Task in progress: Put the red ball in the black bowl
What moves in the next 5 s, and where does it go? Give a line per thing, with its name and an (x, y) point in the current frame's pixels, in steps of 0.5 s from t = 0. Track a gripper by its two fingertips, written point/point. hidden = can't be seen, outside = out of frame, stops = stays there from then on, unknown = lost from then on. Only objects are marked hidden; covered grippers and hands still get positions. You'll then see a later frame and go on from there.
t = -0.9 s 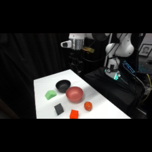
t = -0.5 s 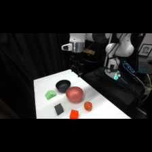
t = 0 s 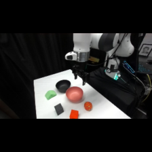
red speckled ball: (88, 106) (88, 106) (88, 106) (88, 106) (88, 106) (88, 106) (87, 107) (87, 106) (88, 100) (82, 92) (75, 85)
gripper: (76, 78)/(83, 84) (79, 86)/(88, 93) (83, 94)/(92, 100) (85, 98)/(94, 105) (86, 101)/(95, 108) (85, 103)/(92, 110) (86, 106)/(88, 108) (87, 107)/(88, 107) (89, 101)/(90, 101) (84, 93)/(85, 93) (74, 84)/(75, 84)

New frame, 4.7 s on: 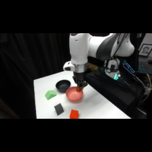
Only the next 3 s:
red speckled ball: (79, 88) (72, 81) (65, 75) (61, 76) (60, 80) (61, 83) (62, 86)
gripper: (79, 88)/(80, 89) (70, 80)/(71, 81) (64, 75)/(65, 76) (61, 76)/(61, 77) (60, 80)/(60, 80) (61, 83)/(61, 83) (61, 82)/(62, 85)

